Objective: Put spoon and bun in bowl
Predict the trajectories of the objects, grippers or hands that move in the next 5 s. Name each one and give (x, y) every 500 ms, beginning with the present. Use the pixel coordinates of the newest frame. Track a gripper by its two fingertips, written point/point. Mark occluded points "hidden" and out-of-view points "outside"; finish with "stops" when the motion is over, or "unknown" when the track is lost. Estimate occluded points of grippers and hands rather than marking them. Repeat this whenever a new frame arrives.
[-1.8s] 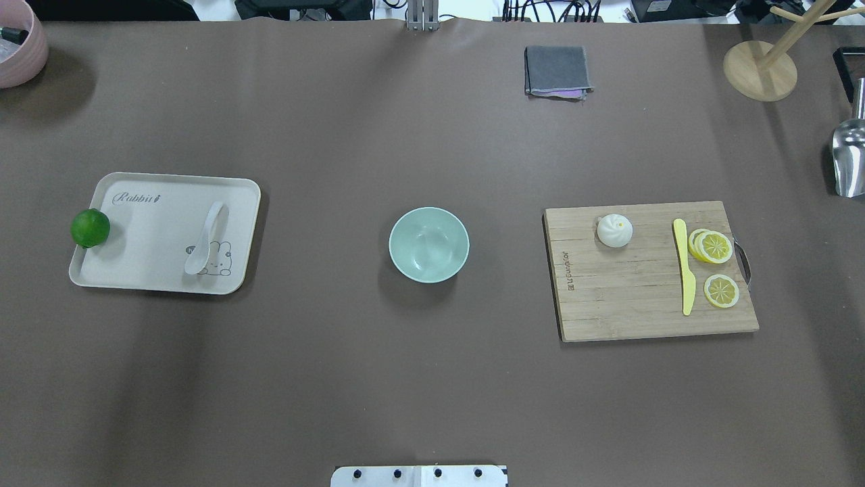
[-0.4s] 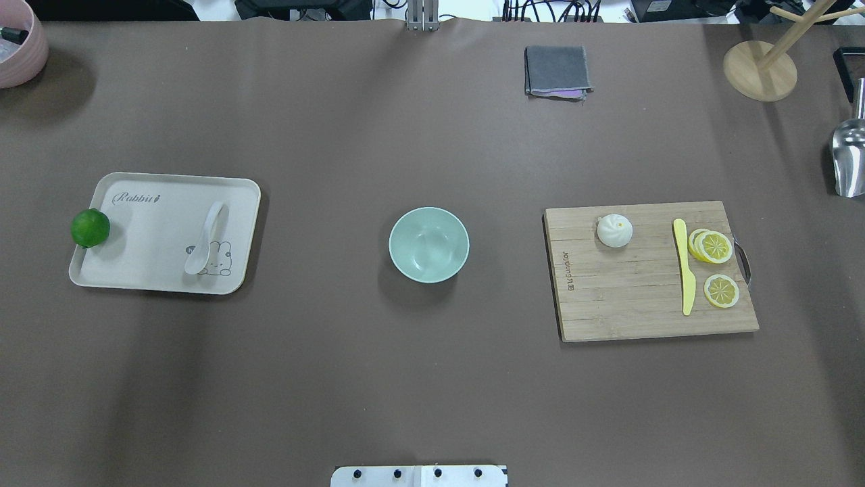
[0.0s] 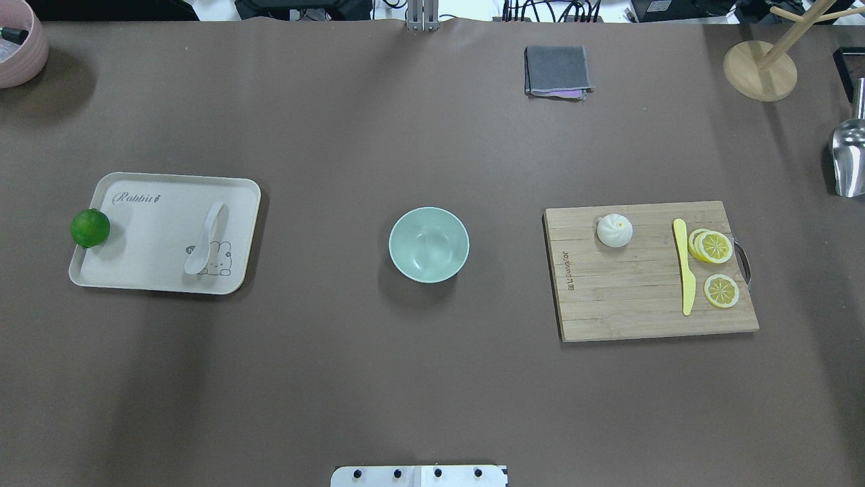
white ceramic spoon: (205, 239) (205, 239) (205, 239) (205, 239) (205, 239) (205, 239) (205, 239) (205, 239) (216, 235) (231, 229) (246, 223)
robot's left gripper: outside outside outside outside outside outside/(48, 169) (123, 192)/(172, 192) (187, 210)/(228, 212) (197, 222)/(230, 225) (208, 226)/(222, 227) (236, 212)/(244, 213)
robot's right gripper: outside outside outside outside outside (788, 199)/(833, 196) (673, 208)/(718, 202) (646, 210)/(692, 203) (639, 207)/(685, 200) (635, 206)/(681, 199) (629, 201)/(675, 194)

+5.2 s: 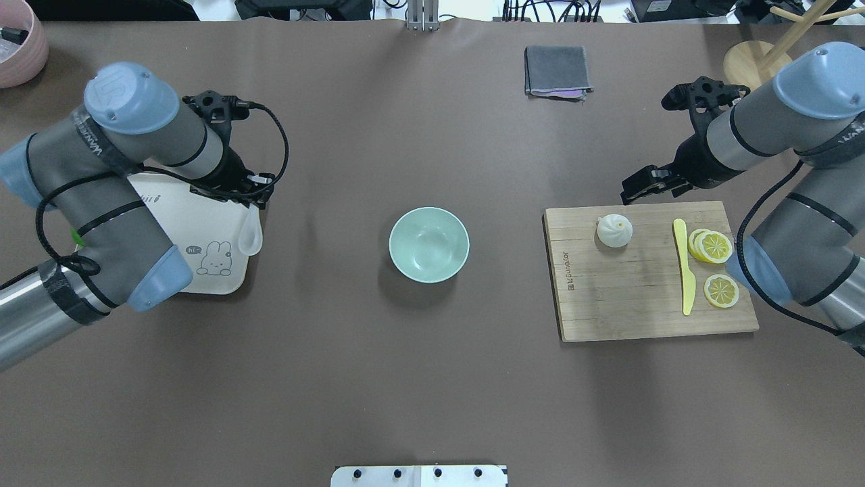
white ceramic spoon: (251, 221) (356, 219) (396, 224) (426, 229) stops
white steamed bun: (614, 230) (614, 230) (614, 230) (614, 230) (614, 229) (584, 214) (499, 224) (433, 248) (412, 250) stops
robot's left gripper: (263, 200)/(271, 200) (354, 196)/(363, 195) (403, 206)/(411, 204) (409, 219)/(430, 215) (382, 200)/(430, 188) (259, 133)/(307, 115) (104, 134)/(153, 127) (78, 146)/(127, 143) (66, 146)/(116, 145) outside outside
robot's right gripper: (622, 199)/(668, 191) (610, 209)/(655, 200) (604, 222)/(648, 212) (600, 231)/(644, 219) (607, 232)/(630, 226) (583, 219)/(594, 217) (454, 216)/(462, 217) (409, 234)/(440, 236) (492, 215)/(542, 217) (684, 184)/(731, 176) (844, 193)/outside

